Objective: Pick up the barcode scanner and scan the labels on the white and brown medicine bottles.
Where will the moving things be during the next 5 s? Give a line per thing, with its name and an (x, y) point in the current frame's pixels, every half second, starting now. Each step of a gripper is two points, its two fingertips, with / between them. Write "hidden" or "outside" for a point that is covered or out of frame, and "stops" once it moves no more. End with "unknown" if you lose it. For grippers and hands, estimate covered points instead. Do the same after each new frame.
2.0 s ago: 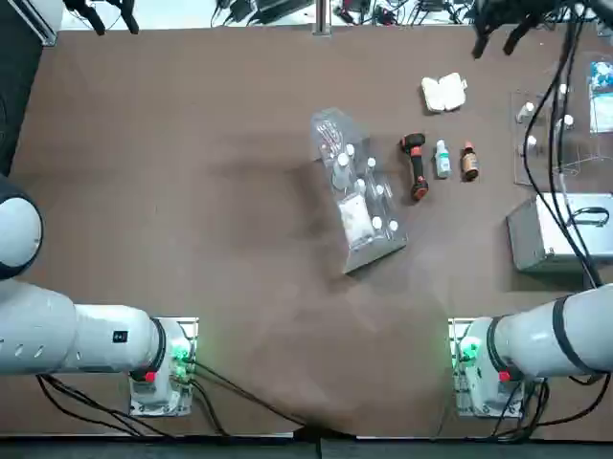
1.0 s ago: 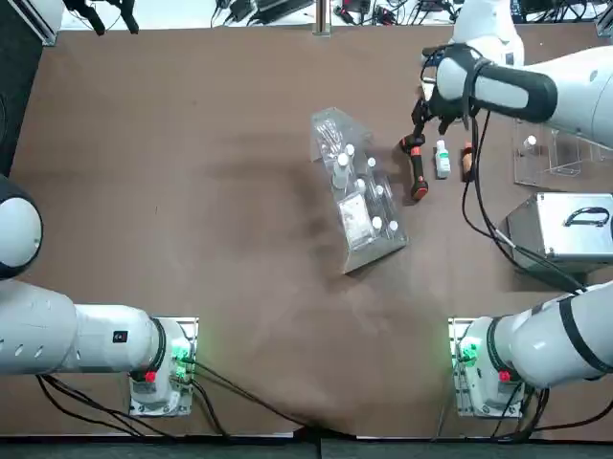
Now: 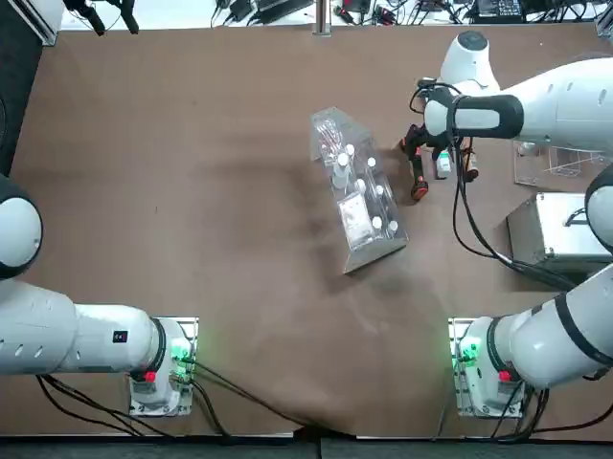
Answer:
black and orange barcode scanner: (416, 165) (416, 165) (416, 165) (418, 153) (449, 133) (462, 147) (463, 157) (467, 156) (475, 156) (490, 157) (496, 160)
right gripper: (411, 159)/(434, 160) (405, 163)/(429, 164) (409, 167)/(422, 168) (411, 155)/(425, 156) (442, 135)/(456, 137) (455, 149)/(469, 151) (456, 159)/(470, 160) (460, 159)/(474, 160) (468, 159)/(482, 160) (483, 160)/(497, 162) (489, 164)/(503, 164)

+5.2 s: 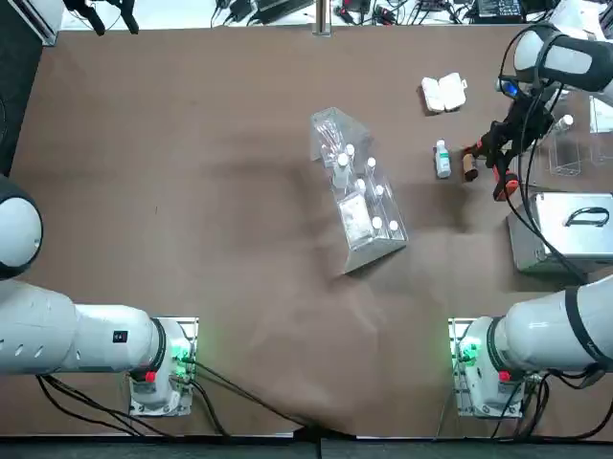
black and orange barcode scanner: (496, 161) (467, 140) (436, 140) (421, 150) (417, 157) stops
right gripper: (489, 165)/(504, 165) (460, 142)/(475, 143) (429, 141)/(444, 142) (413, 151)/(428, 152) (410, 158)/(424, 159) (407, 150)/(425, 150) (414, 107)/(439, 109) (442, 42)/(470, 46) (468, 41)/(500, 44) (495, 40)/(529, 41) (521, 38)/(558, 39)

